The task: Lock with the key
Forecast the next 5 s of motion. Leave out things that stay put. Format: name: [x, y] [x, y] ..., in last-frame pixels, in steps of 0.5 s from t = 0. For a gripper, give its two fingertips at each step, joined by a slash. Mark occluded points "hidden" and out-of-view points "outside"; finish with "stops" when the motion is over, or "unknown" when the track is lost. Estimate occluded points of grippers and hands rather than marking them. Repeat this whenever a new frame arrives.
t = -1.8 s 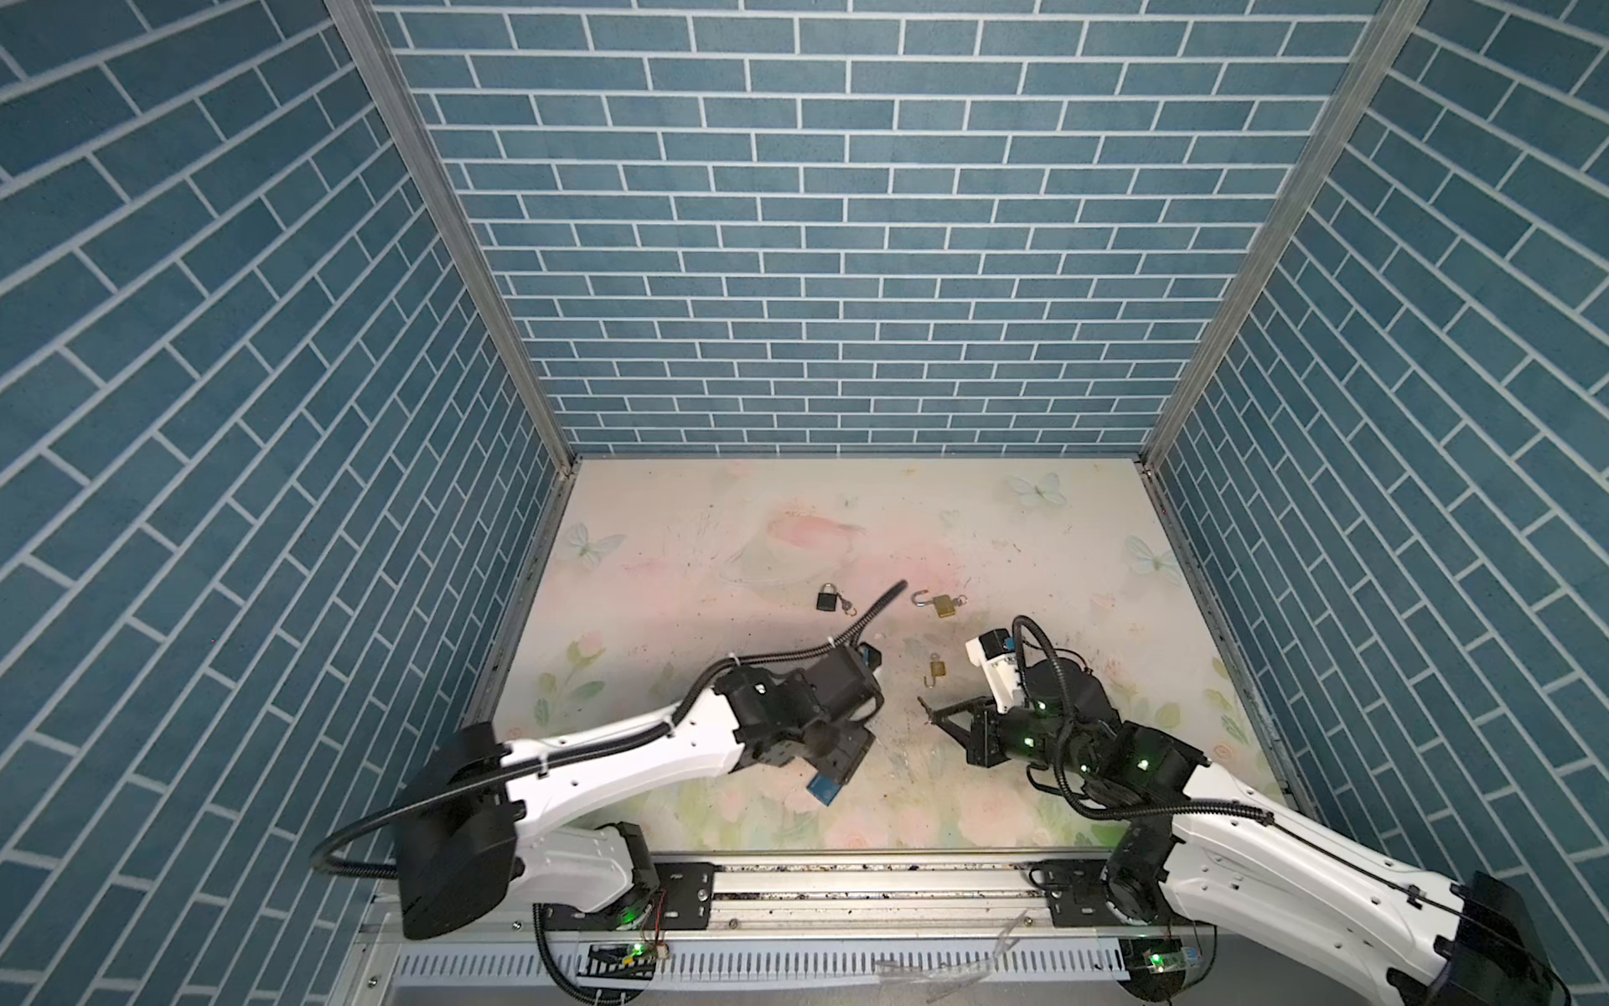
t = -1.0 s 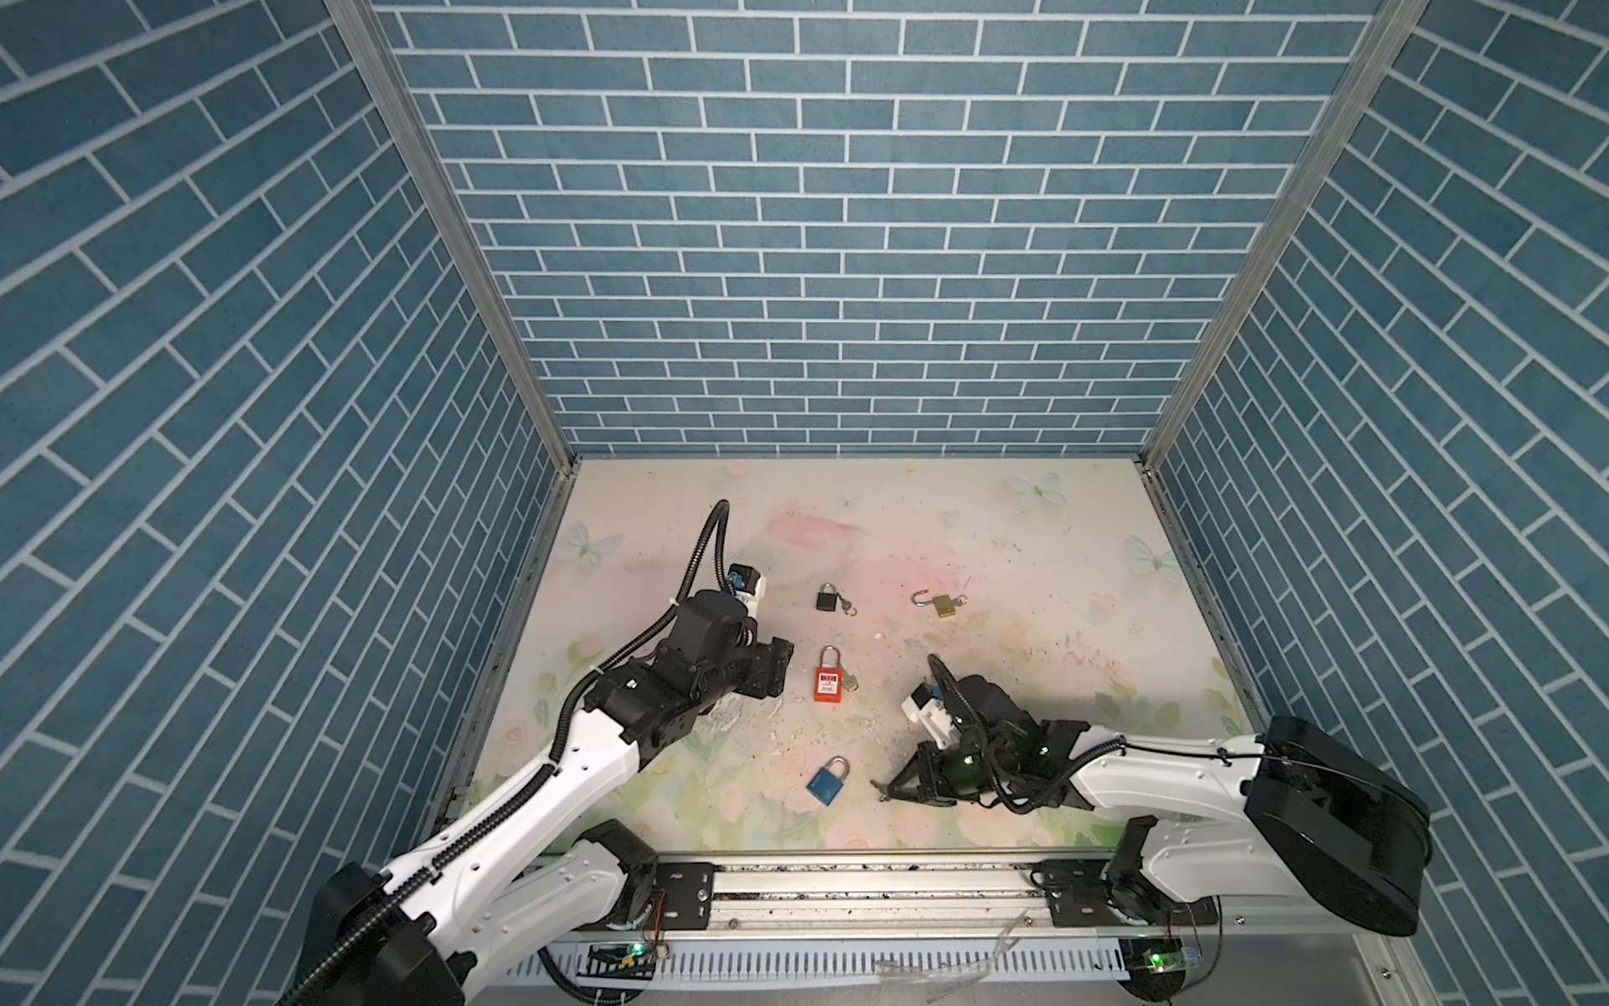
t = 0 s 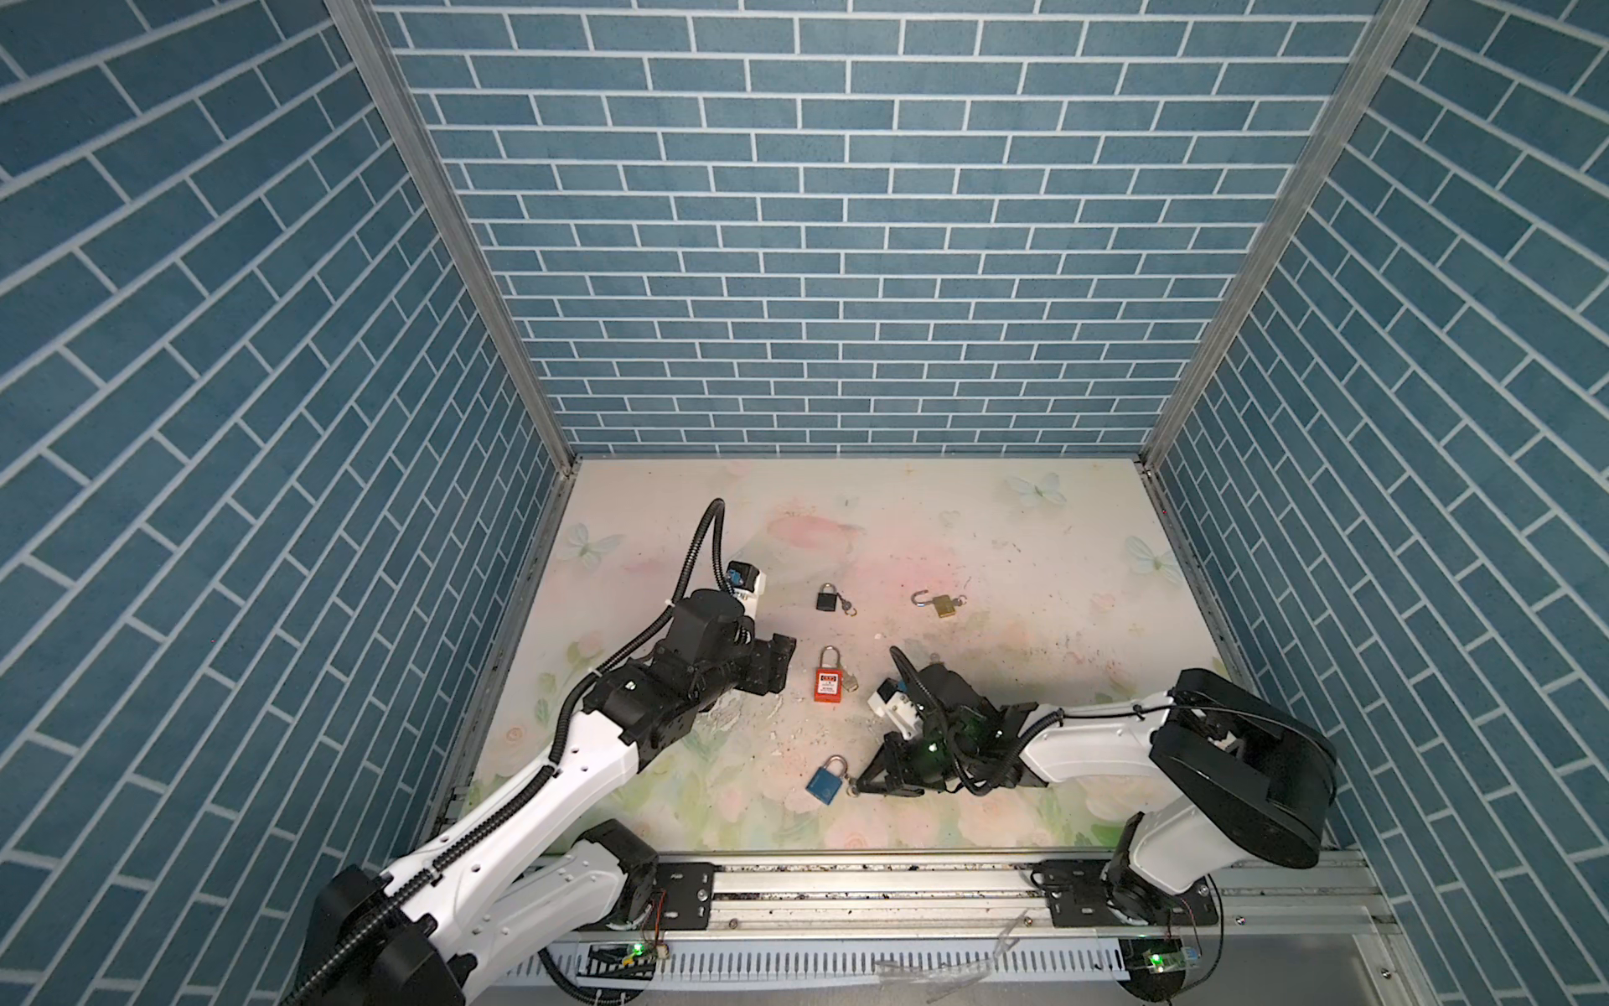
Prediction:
robot's left gripper: [744, 632]/[794, 644] [743, 631]/[792, 643] [741, 630]/[791, 642] [739, 629]/[790, 641] [706, 601]/[766, 604] [757, 617]/[812, 623] [823, 622]/[876, 639] stops
robot's right gripper: [858, 788]/[860, 788] [851, 792]/[858, 793] [844, 789]/[852, 790] [845, 776]/[858, 777] [906, 653]/[937, 651] [987, 649]/[1033, 658] [986, 622]/[1028, 638] [941, 608]/[977, 619] [929, 609]/[961, 617] [909, 609]/[937, 614] [898, 610]/[926, 613]

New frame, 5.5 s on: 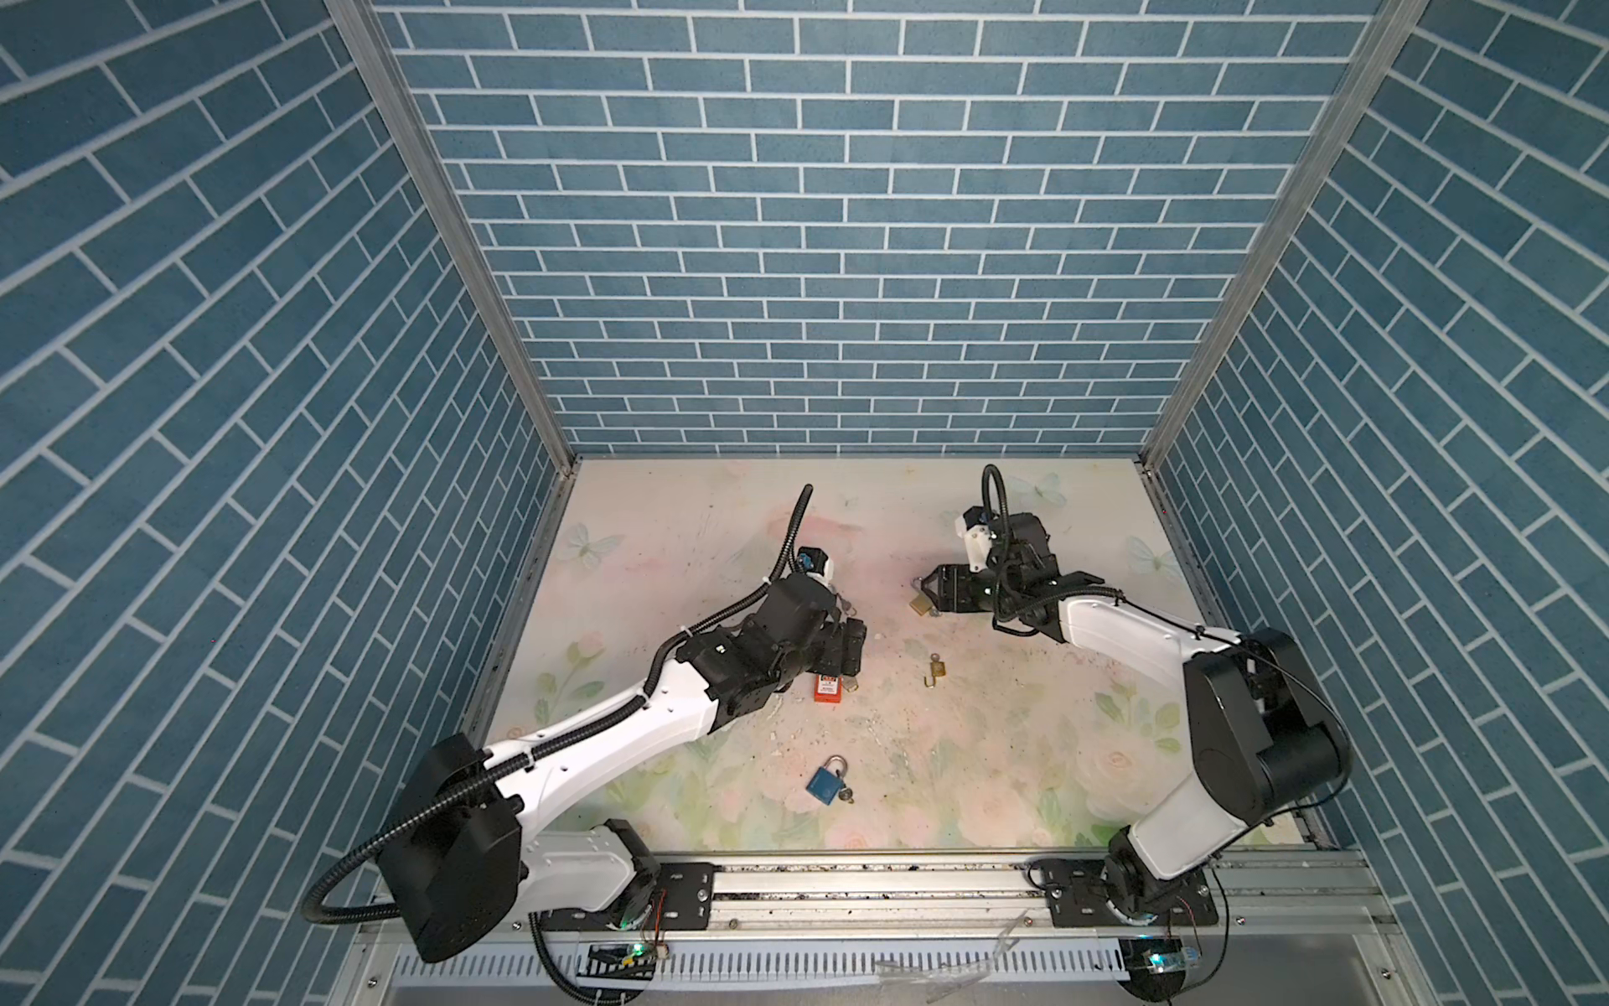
brass padlock: [923, 601] hidden hidden hidden hidden [898, 629] hidden hidden hidden hidden hidden
robot's left gripper: [809, 622]/[864, 632] [803, 631]/[858, 640] [802, 634]/[856, 643] [802, 634]/[856, 643] [801, 633]/[856, 641] [803, 626]/[858, 634] [851, 608]/[905, 616] [879, 632]/[926, 642] [878, 633]/[914, 637] [885, 625]/[919, 627] [883, 625]/[913, 624]
robot's right gripper: [922, 584]/[956, 584] [910, 595]/[942, 590] [905, 602]/[932, 595] [901, 606]/[918, 602] [895, 611]/[912, 608] [889, 619]/[917, 618] [970, 601]/[1005, 605] [1003, 618]/[1039, 624] stops

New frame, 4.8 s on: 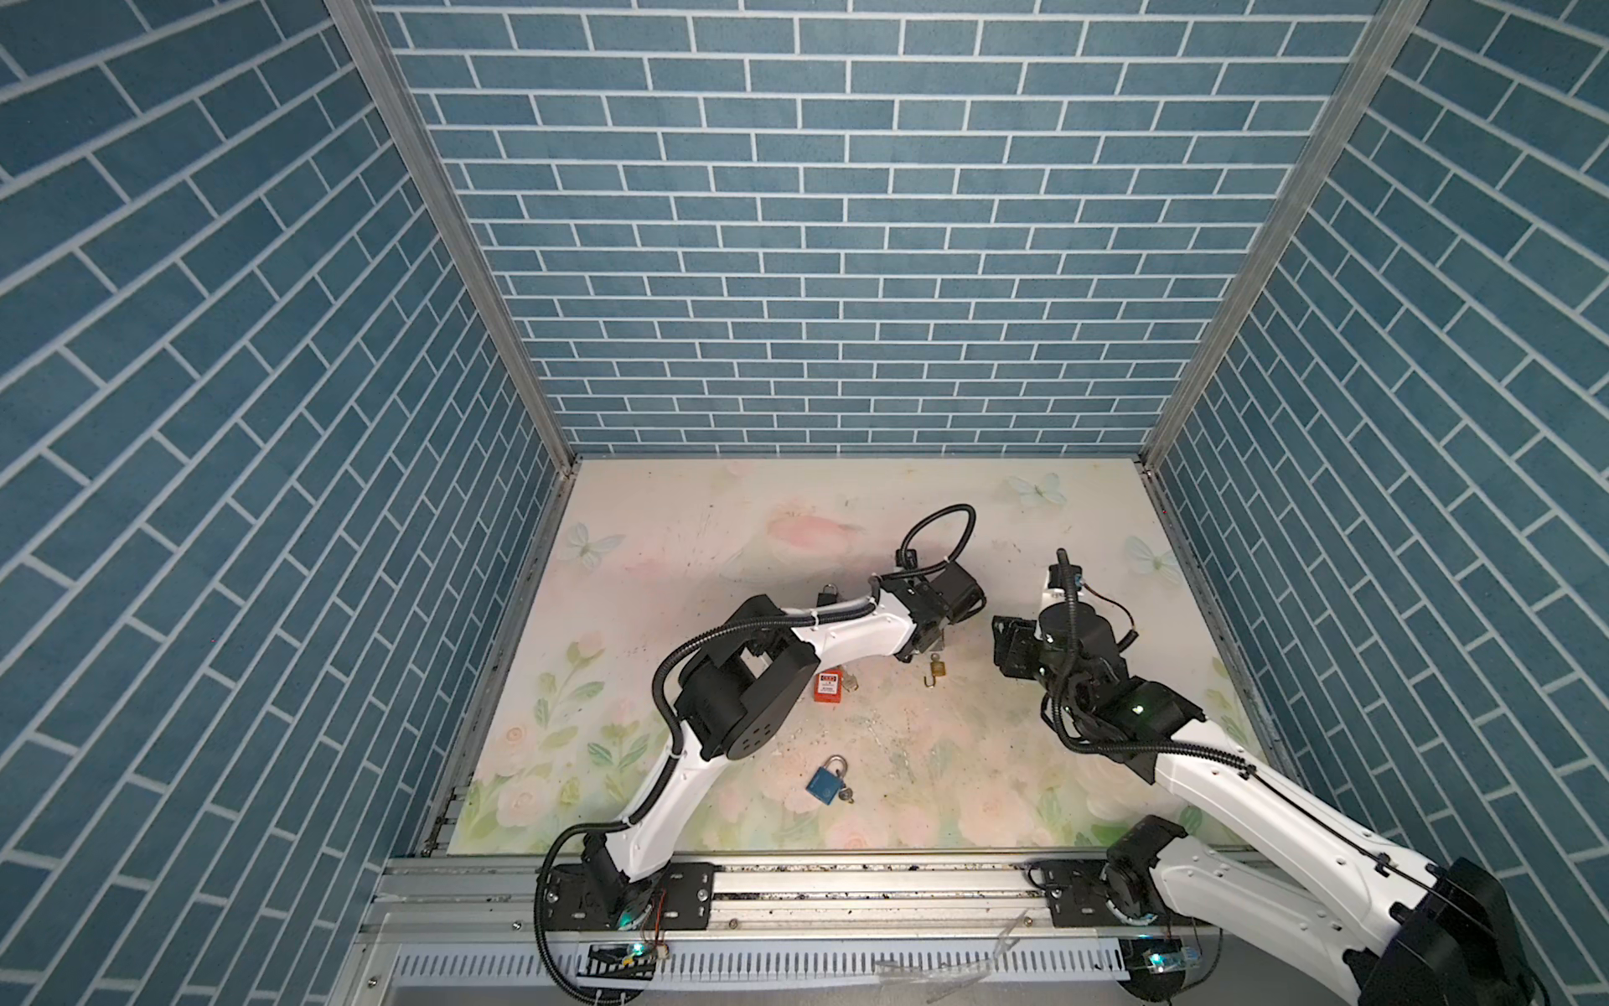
brass padlock: hidden hidden hidden [912, 605] [911, 627] [910, 649] [918, 662] stops
robot's left gripper: [885, 625]/[915, 625] [887, 624]/[907, 624] [884, 617]/[905, 624] [884, 614]/[900, 635] [898, 634]/[909, 659] [902, 634]/[913, 660] [904, 650]/[912, 677] [899, 647]/[907, 673] [901, 649]/[909, 675] [902, 656]/[909, 682] [907, 662]/[915, 690]
robot's right gripper: [996, 619]/[1030, 624] [996, 619]/[1030, 624] [996, 597]/[1031, 601] [964, 626]/[988, 619] [938, 663]/[955, 655] [943, 649]/[957, 645] [959, 624]/[978, 622] [947, 649]/[963, 654] [933, 649]/[943, 655] stops

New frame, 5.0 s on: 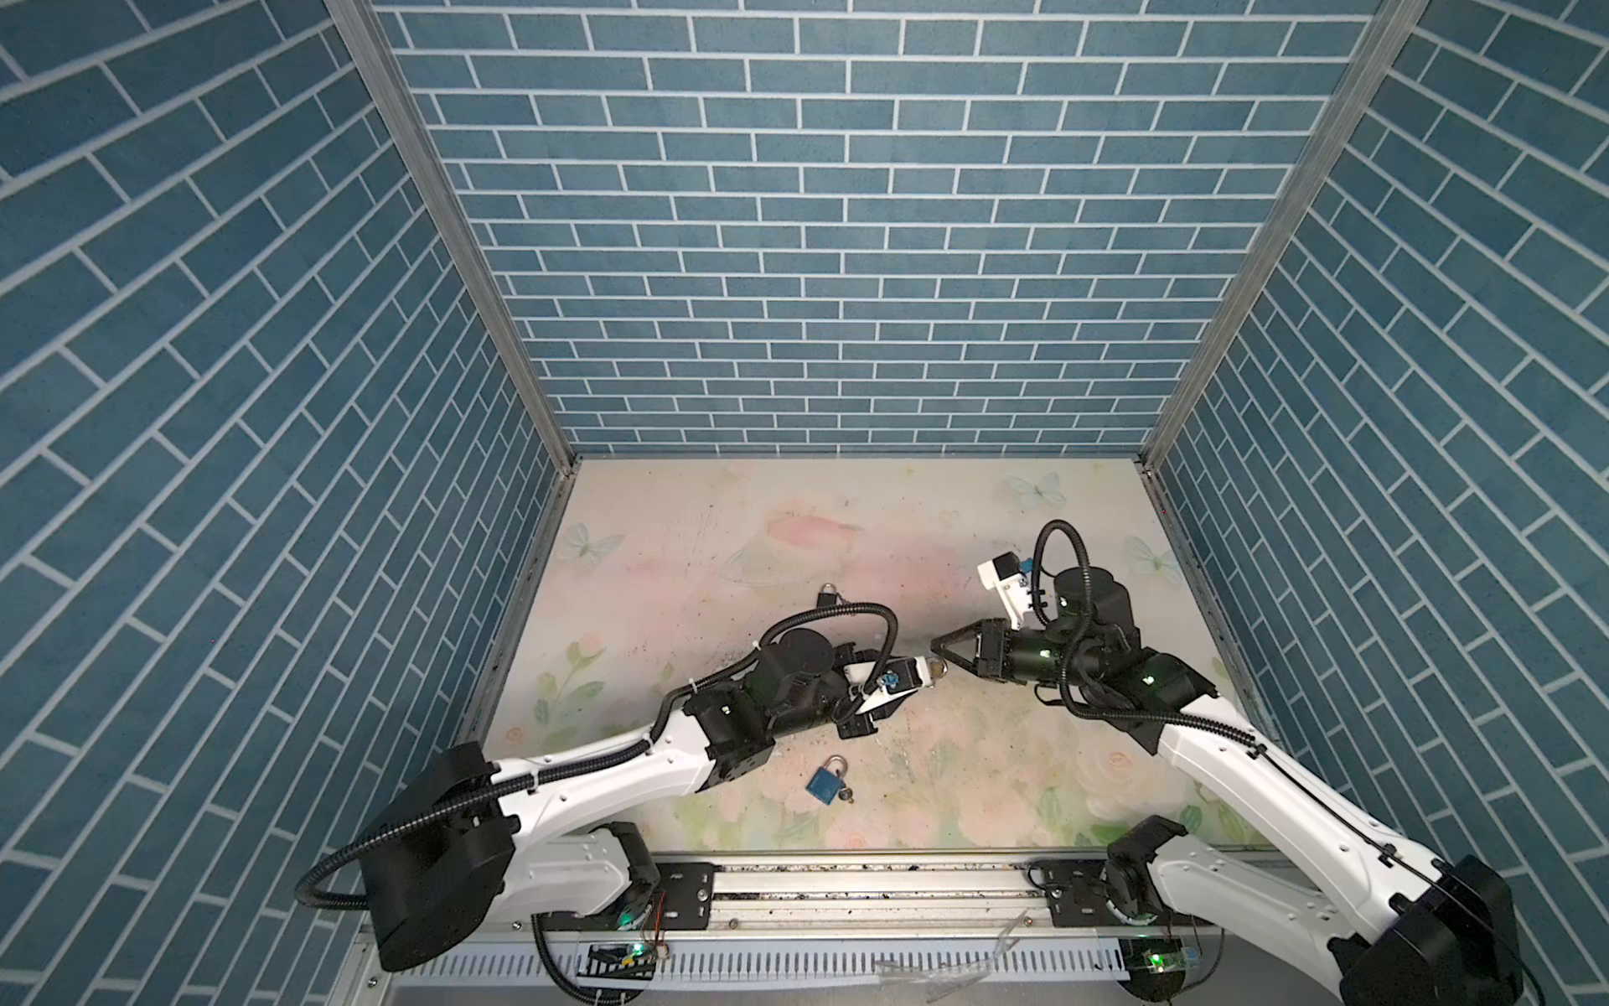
brass padlock: [923, 669] [925, 665] [928, 667] [930, 669] [931, 668] [933, 663] [932, 651] [928, 623] [910, 592] [885, 582] [882, 598]
robot's left gripper: [907, 662]/[915, 690] [911, 662]/[919, 689] [919, 657]/[928, 683] [920, 654]/[929, 680] [921, 655]/[930, 681] [921, 651]/[930, 677] [921, 639]/[931, 664] [923, 627]/[935, 651] [899, 602]/[918, 620] [879, 600]/[892, 591] [883, 616]/[889, 599]
robot's right gripper: [932, 644]/[935, 645] [932, 651]/[939, 652] [938, 653]/[940, 653] [938, 652]/[939, 652] [936, 654]/[938, 654] [934, 652]/[935, 652] [926, 643]/[928, 643] [933, 628]/[935, 628] [975, 609]/[991, 598] [956, 633]/[973, 626] [909, 628]/[926, 623]

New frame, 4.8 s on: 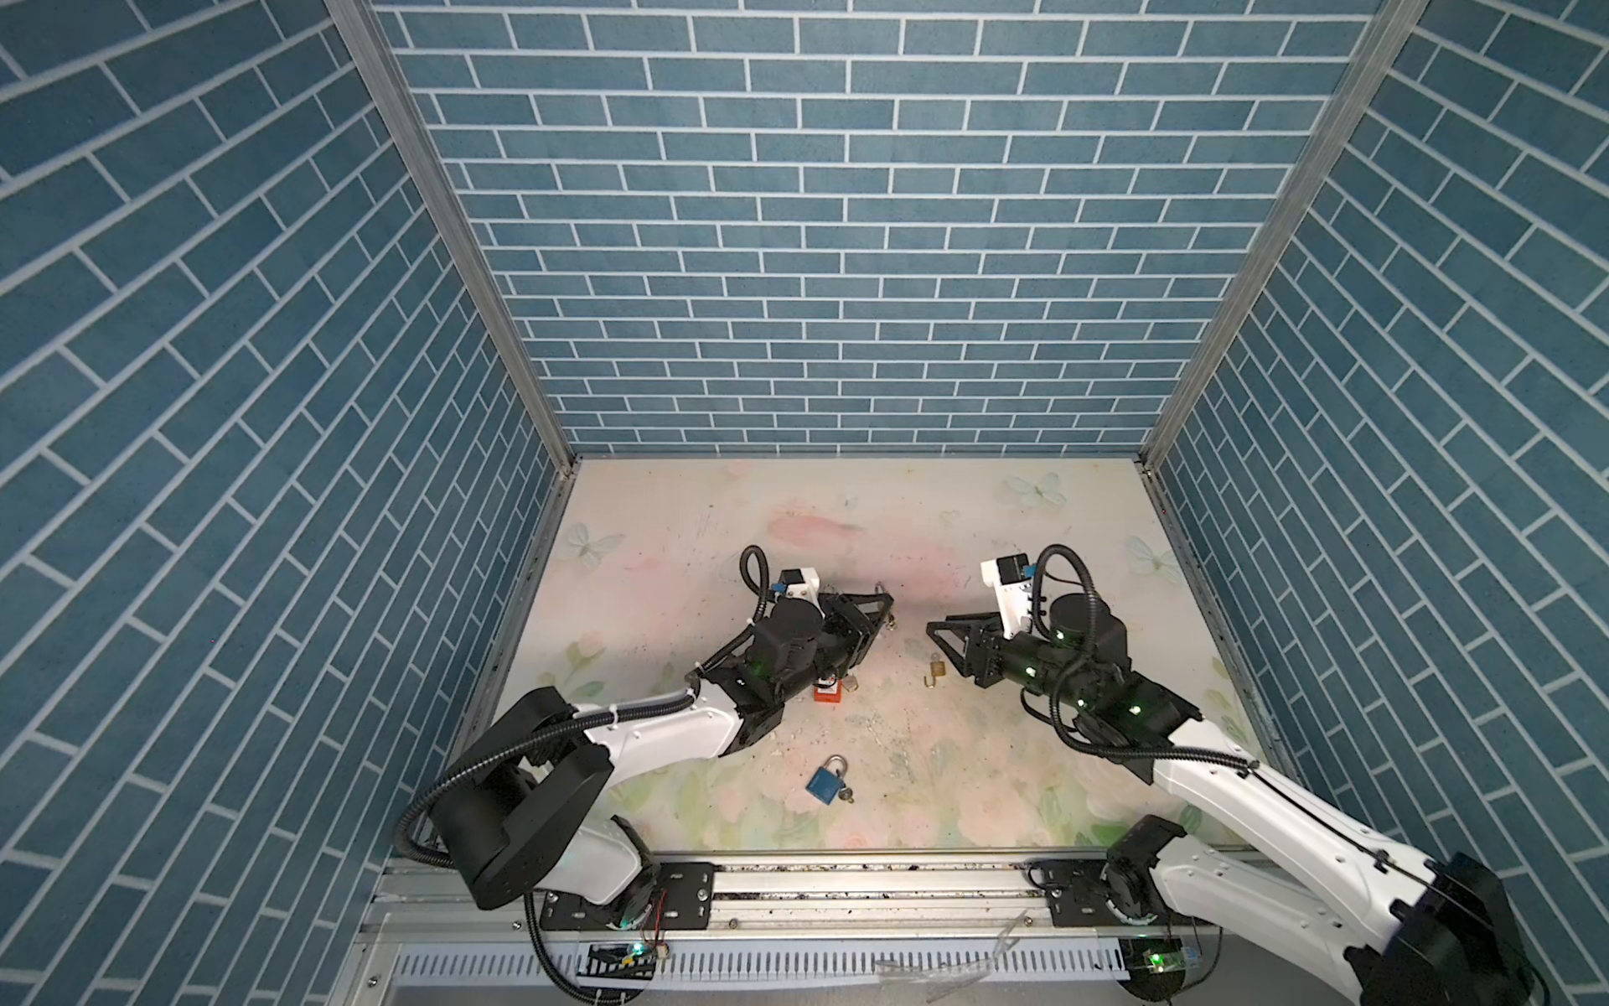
brass padlock's key: [890, 619] [889, 617] [887, 616] [886, 615] [885, 614] [892, 617] [884, 620] [913, 615] [962, 611] stops
robot's left gripper: [882, 614]/[889, 598] [882, 616]/[888, 599] [879, 615]/[885, 598] [873, 613]/[879, 596] [871, 611]/[877, 594] [880, 612]/[887, 596] [852, 602]/[862, 585] [865, 579]/[881, 568] [892, 599]/[913, 599] stops
robot's right gripper: [928, 627]/[945, 621] [891, 615]/[907, 610] [889, 612]/[894, 610] [885, 610]/[886, 610] [884, 611]/[885, 611] [897, 616]/[898, 615] [884, 622]/[885, 622] [929, 610]/[930, 610] [970, 614]/[971, 615] stops

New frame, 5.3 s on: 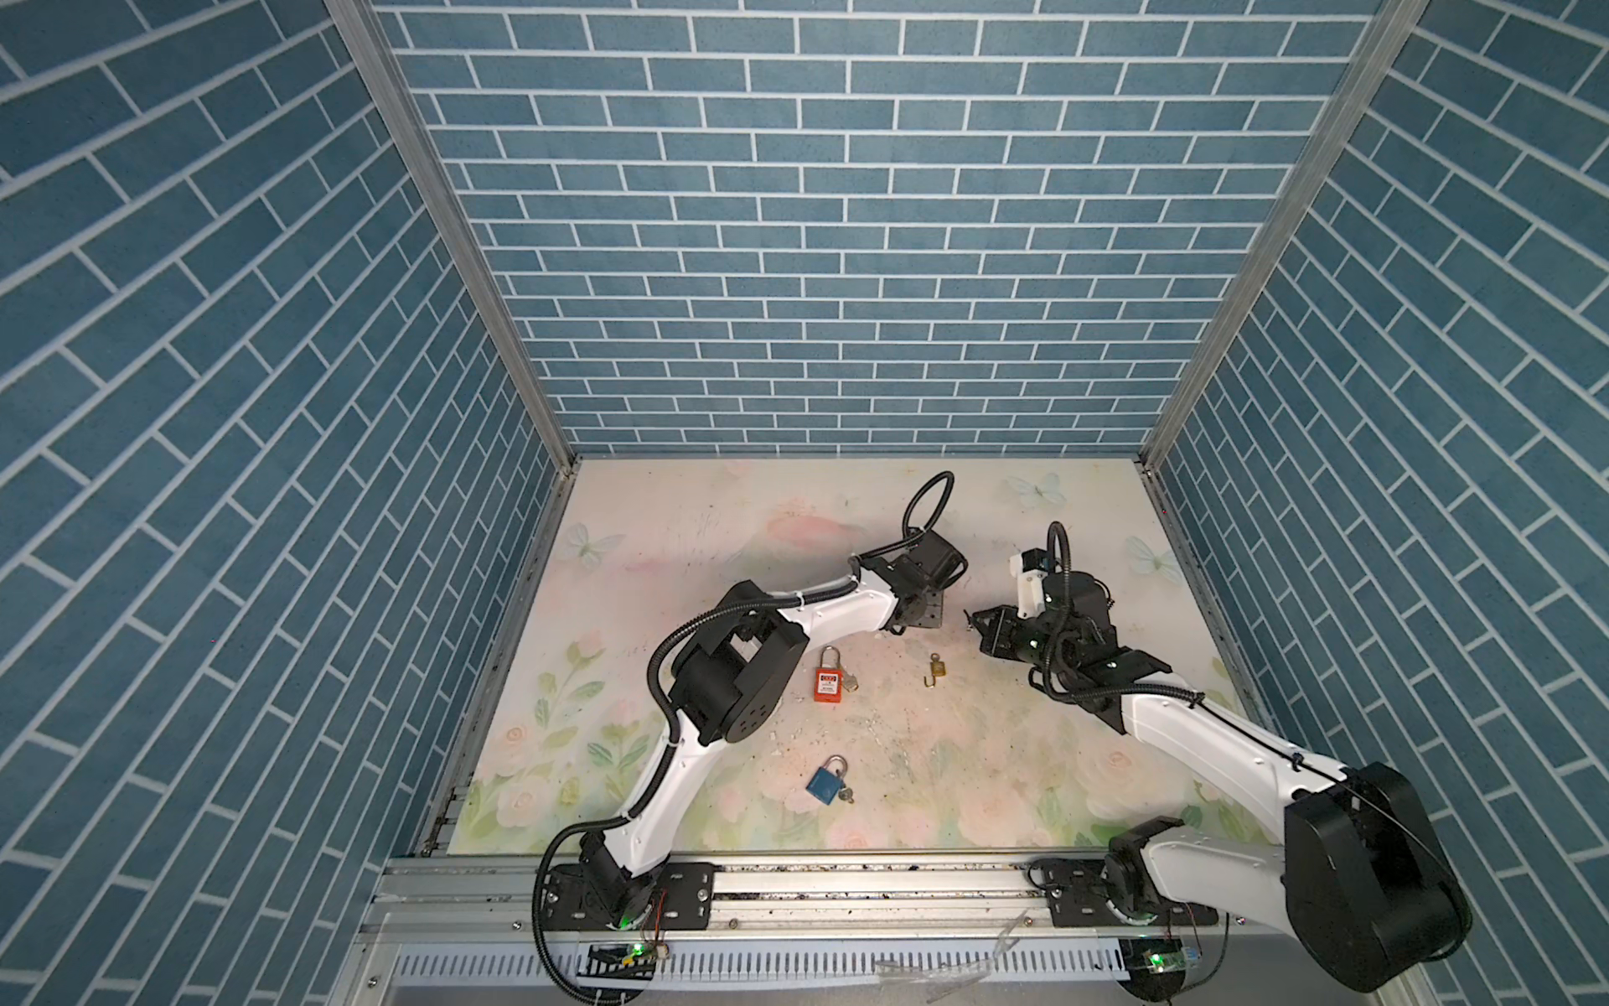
brass padlock's key: [965, 614] [970, 611] [959, 608] [938, 596] stops
robot's left gripper: [902, 604]/[924, 606] [898, 596]/[929, 599] [814, 529]/[865, 527] [749, 573]/[801, 569] [747, 574]/[798, 570] [749, 575]/[801, 571] [750, 576]/[802, 572] [727, 571]/[783, 563] [747, 600]/[800, 599] [774, 638]/[827, 644] [774, 645]/[827, 652]
robot's right gripper: [975, 617]/[975, 617] [978, 615]/[979, 615] [965, 613]/[966, 613] [938, 593]/[939, 593] [929, 592]/[930, 592] [926, 595]/[927, 595] [926, 594]/[937, 594] [924, 570]/[947, 568] [930, 651]/[963, 647] [924, 669]/[958, 668] [918, 675]/[950, 675]

